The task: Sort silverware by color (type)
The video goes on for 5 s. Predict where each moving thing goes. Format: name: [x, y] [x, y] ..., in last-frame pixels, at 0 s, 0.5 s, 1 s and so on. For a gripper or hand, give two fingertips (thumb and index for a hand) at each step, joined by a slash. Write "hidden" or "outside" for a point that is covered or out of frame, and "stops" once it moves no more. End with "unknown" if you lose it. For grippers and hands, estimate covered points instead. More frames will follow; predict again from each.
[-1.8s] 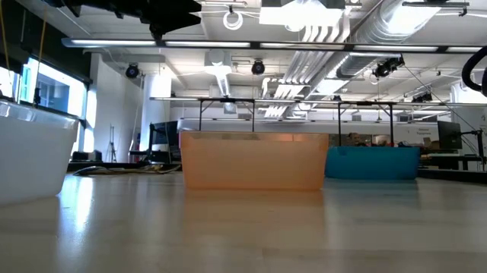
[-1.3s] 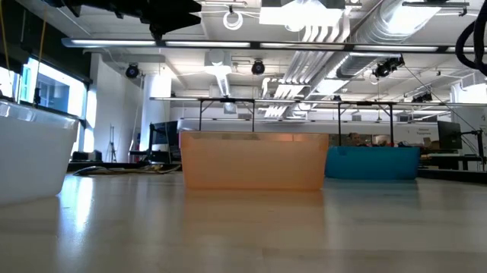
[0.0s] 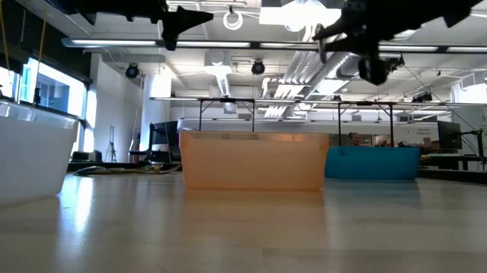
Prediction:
thin gray plastic utensil: [321, 44] [298, 31] [275, 18] [269, 16] [275, 21] [340, 78] [350, 102] hidden hidden hidden hidden
robot's left gripper: [215, 17]/outside [226, 3]/outside [229, 0]/outside [229, 2]/outside [229, 2]/outside [228, 6]/outside stops
robot's right gripper: [310, 42]/[310, 46] [278, 2]/[278, 6] [264, 1]/[264, 4] outside/[265, 2] [274, 13]/[274, 16] [341, 83]/[341, 84] [349, 107]/[350, 108] [370, 148]/[370, 148] [371, 168]/[371, 168] [368, 173]/[369, 173] [367, 173]/[367, 173]

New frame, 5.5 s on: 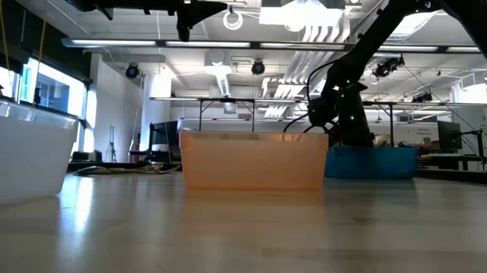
robot's left gripper: [228, 6]/outside [228, 6]/outside [228, 6]/outside [228, 6]/outside [228, 6]/outside [227, 3]/outside [227, 3]/outside [227, 4]/outside [227, 7]/outside [195, 66]/[202, 59] [126, 140]/[136, 140]
robot's right gripper: [366, 172]/[368, 173] [365, 172]/[367, 172] [352, 143]/[354, 144] [345, 63]/[349, 72] outside outside/[323, 7] outside/[323, 6] outside/[324, 3] outside/[323, 2] outside/[324, 5] [330, 3]/[326, 19]

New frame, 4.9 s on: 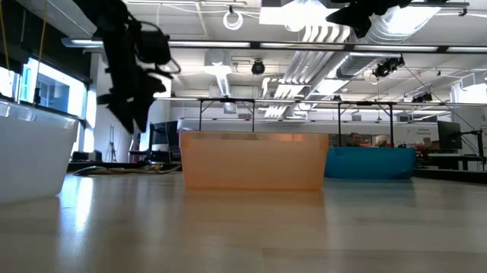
gray plastic spoon: [116, 170] [116, 170] [116, 170] [116, 170] [116, 169] [118, 166] [128, 149] [158, 105] [203, 34] [210, 2] [211, 4]
robot's left gripper: [132, 131]/[143, 131] [119, 159]/[131, 161] [122, 163]/[131, 165] [125, 165]/[131, 166] [124, 166]/[129, 167] [127, 164]/[127, 164] [135, 148]/[135, 148] [171, 100]/[171, 100] [214, 9]/[214, 9] outside outside
robot's right gripper: [330, 3]/[326, 19] [329, 6]/[325, 22] [327, 9]/[324, 25] [317, 25]/[315, 40] [317, 24]/[315, 39] [317, 24]/[315, 39] [317, 24]/[315, 39] [318, 22]/[315, 38] [317, 14]/[313, 31] outside/[307, 5] outside

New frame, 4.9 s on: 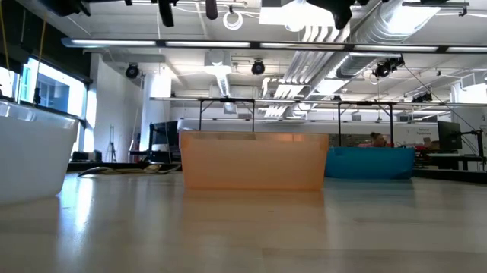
gray plastic spoon: [212, 3] [210, 5] [225, 7] [251, 9] [258, 8] [257, 8] [274, 7] [317, 5] [329, 2] stops
robot's left gripper: outside outside outside outside outside outside outside [209, 4]/outside [204, 1]/outside stops
robot's right gripper: outside outside/[298, 8] outside/[290, 13] outside/[256, 10] outside/[251, 10] [251, 0]/[251, 3] outside outside outside stops

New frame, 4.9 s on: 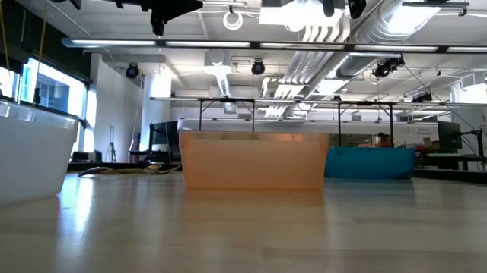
gray plastic spoon: [328, 2] [328, 2] [329, 2] [332, 40] [360, 110] [373, 147] hidden hidden hidden hidden hidden
robot's right gripper: outside outside outside [335, 55]/[335, 56] [377, 129]/[377, 130] [378, 157]/[378, 157] [376, 169]/[376, 169] [375, 169]/[375, 169] [375, 169]/[375, 169] [374, 170]/[373, 169] [371, 165]/[369, 165]

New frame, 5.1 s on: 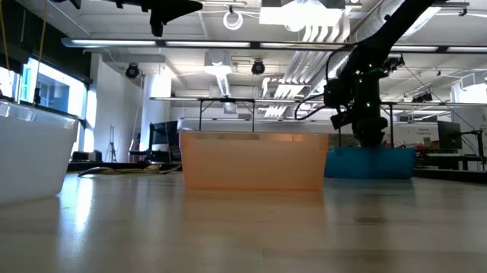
person's hand: outside outside outside outside outside [485, 166]/[480, 171] [484, 166]/[479, 170] [474, 161]/[467, 165] outside outside outside
robot's right gripper: [369, 159]/[368, 159] [358, 101]/[358, 104] [350, 32]/[347, 44] outside/[328, 11] outside/[326, 11] [330, 0]/[325, 13] [334, 8]/[329, 24] outside outside outside outside

